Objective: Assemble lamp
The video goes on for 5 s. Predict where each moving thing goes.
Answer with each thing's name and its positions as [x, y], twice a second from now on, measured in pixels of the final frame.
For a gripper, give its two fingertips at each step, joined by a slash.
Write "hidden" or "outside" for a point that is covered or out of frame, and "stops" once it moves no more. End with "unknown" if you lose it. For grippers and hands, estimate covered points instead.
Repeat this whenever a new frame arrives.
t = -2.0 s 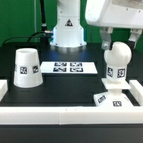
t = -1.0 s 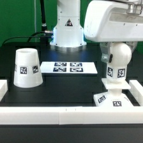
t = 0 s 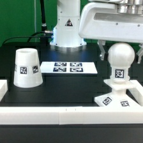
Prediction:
white lamp bulb: [121, 62] [125, 62] [127, 62] [128, 63] [128, 63] stops
white lamp base: [118, 97] [123, 96] [124, 97] stops
gripper: [108, 59]/[133, 61] [113, 58]/[137, 63] [116, 58]/[138, 64] [113, 58]/outside [112, 59]/[142, 60] [117, 61]/[140, 58] [122, 63]/[133, 58] [133, 65]/[131, 58] [135, 66]/[124, 58] [133, 65]/[124, 58] [127, 64]/[127, 59]

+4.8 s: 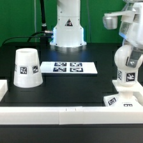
gripper: [131, 65]/[125, 59] [124, 63]/[130, 59] [119, 61]/[136, 61] [119, 60]/[142, 63] [116, 60]/[142, 64] [120, 59]/[142, 66] [122, 58]/[140, 67] [120, 55]/outside [114, 58]/outside [114, 61]/[142, 59] [124, 63]/[140, 57]

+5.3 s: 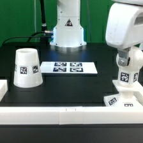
white lamp bulb: [130, 65] [130, 65] [130, 65] [129, 65] [128, 65] [127, 64] [126, 63] [126, 63] [125, 63] [124, 63] [123, 63]
white lamp base: [125, 97] [125, 97] [125, 97] [125, 97] [124, 97] [122, 97] [120, 96] [119, 96] [118, 96] stops
gripper: [125, 64]/[138, 57] [132, 66]/[130, 57] [140, 66]/[126, 56] [136, 65]/[124, 56] [133, 65]/[126, 57] [125, 62]/[131, 57] [116, 59]/[136, 58] [116, 56]/[140, 59] [114, 56]/[139, 61] [116, 55]/[138, 62] [117, 55]/[135, 63]

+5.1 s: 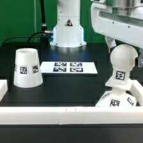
white lamp bulb: [123, 63] [122, 64] [121, 64] [121, 64] [121, 64] [121, 64] [121, 64] [121, 64] [120, 64] stops
gripper: [116, 55]/[137, 63] [112, 56]/[140, 62] [105, 61]/[137, 62] [108, 62]/[136, 59] [110, 64]/[131, 58] [118, 67]/[127, 59] [121, 69]/[120, 59] [122, 68]/[118, 59] [118, 67]/[120, 59] [112, 65]/[124, 59] [110, 63]/[128, 60]

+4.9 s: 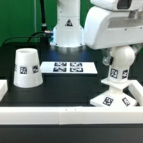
gripper: [110, 63]/[128, 59] [103, 57]/[125, 53] [84, 38]/[107, 35] [62, 41]/[84, 37] [34, 45]/[57, 40] [16, 42]/[40, 38] [15, 43]/[39, 38] [23, 44]/[45, 40] [27, 49]/[47, 44] [27, 55]/[45, 51] [35, 54]/[38, 54]

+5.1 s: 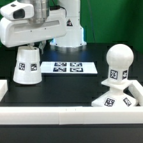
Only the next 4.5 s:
white lamp bulb: [119, 63] [119, 63] [119, 63] [119, 63] [119, 63] [119, 62] [118, 60] [117, 60] [116, 60] [116, 60]
white lamp base: [116, 96] [116, 96] [116, 96] [116, 96] [116, 96] [115, 95] [114, 93] [114, 93] [113, 93] [113, 93]
white lamp shade: [28, 66] [47, 58] [66, 46] [76, 38] [86, 31] [100, 30] [117, 33] [119, 51] [116, 62] [115, 63]
gripper: [36, 54]/[37, 54] [46, 51]/[47, 51] [72, 32]/[73, 32] [82, 26]/[83, 25] [95, 16]/[96, 15] outside [137, 8]/[139, 8] [110, 16]/[116, 13] [91, 28]/[108, 21] [90, 28]/[109, 21]

